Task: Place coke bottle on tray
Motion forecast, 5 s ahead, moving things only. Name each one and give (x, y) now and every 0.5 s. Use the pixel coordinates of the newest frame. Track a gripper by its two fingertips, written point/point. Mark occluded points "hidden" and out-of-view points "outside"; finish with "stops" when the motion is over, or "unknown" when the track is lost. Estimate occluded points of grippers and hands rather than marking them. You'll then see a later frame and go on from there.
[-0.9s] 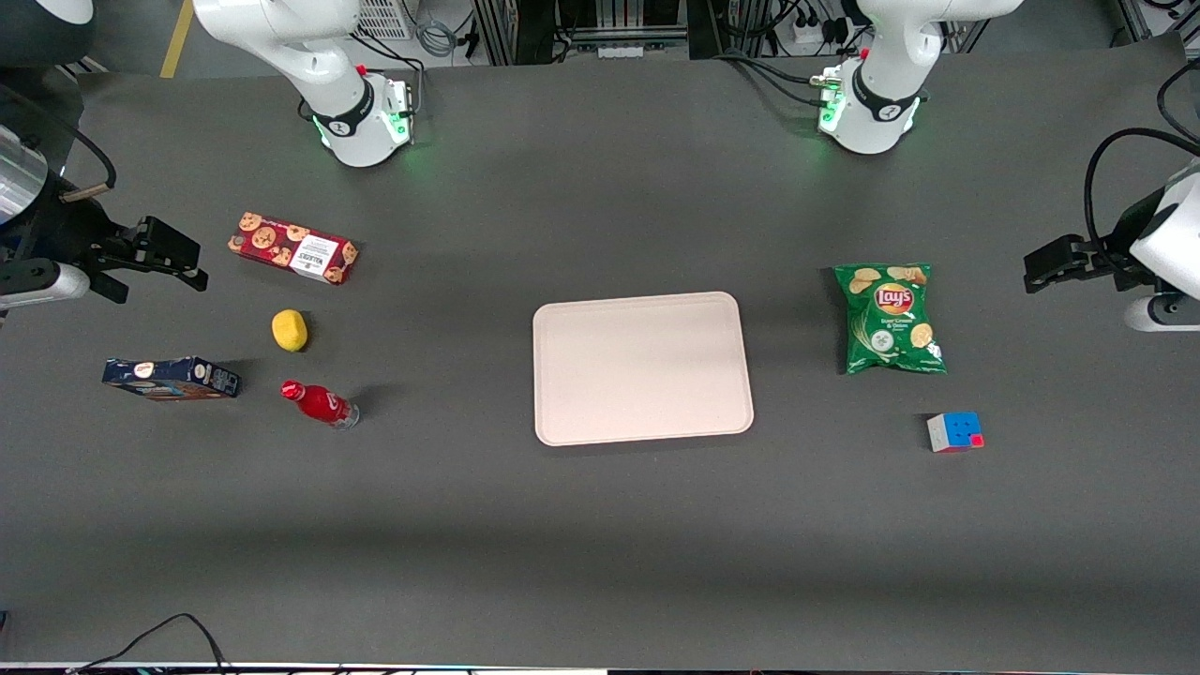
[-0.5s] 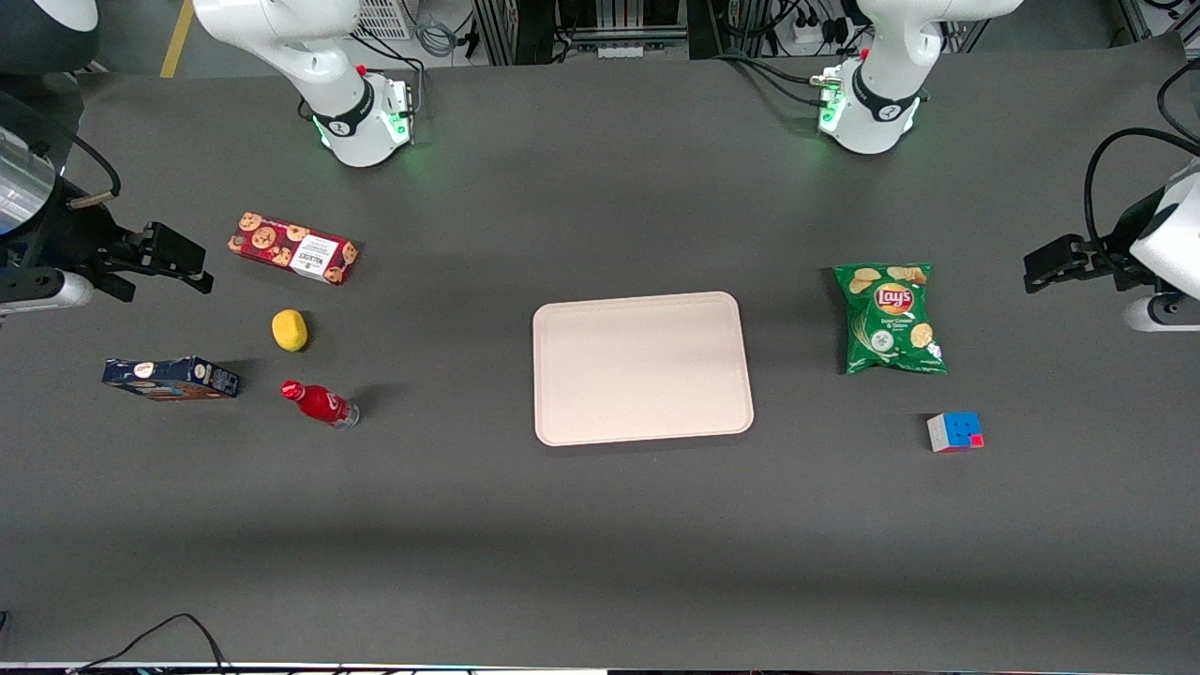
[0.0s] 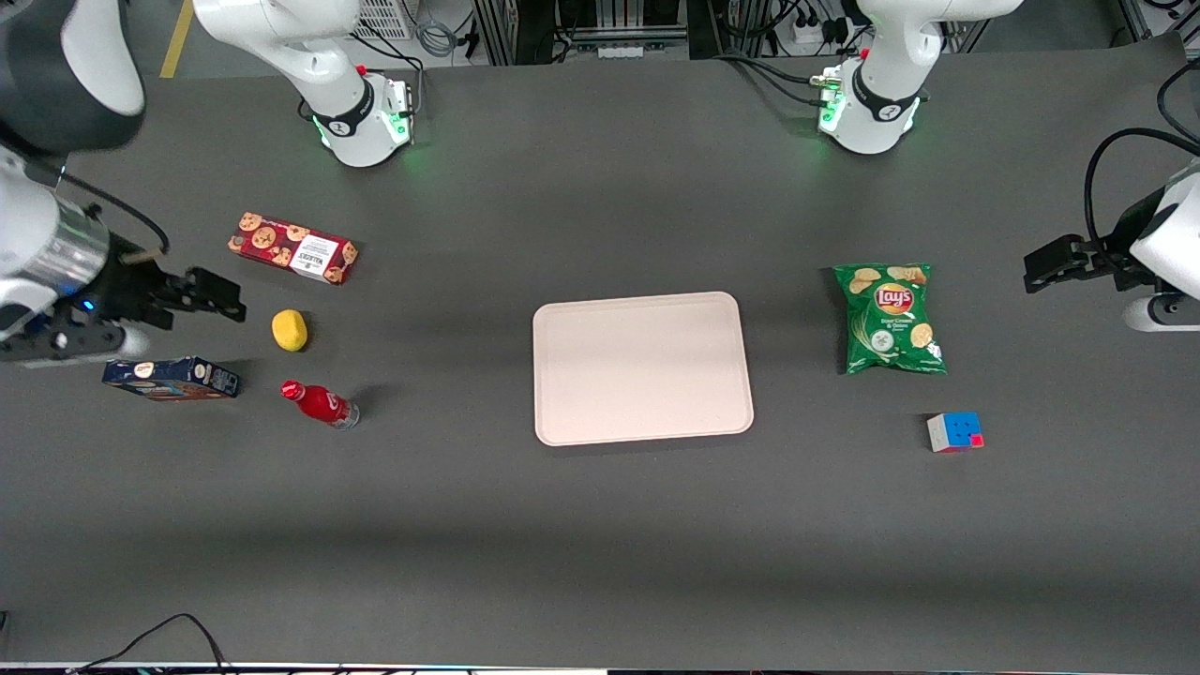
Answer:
red coke bottle: (322, 403) (322, 403) (322, 403) (322, 403) (321, 404) (303, 389) (346, 332) (471, 329) (542, 360) (560, 374) (564, 377)
gripper: (176, 322)/(242, 315) (247, 375)/(305, 367) (272, 386)/(326, 376) (272, 397)/(323, 385) (288, 397)/(312, 392) (278, 390)/(297, 385) (286, 312)/(309, 308) (455, 297)/(477, 297) (531, 351)/(551, 353) (548, 358)/(567, 360) (549, 363)/(571, 366)

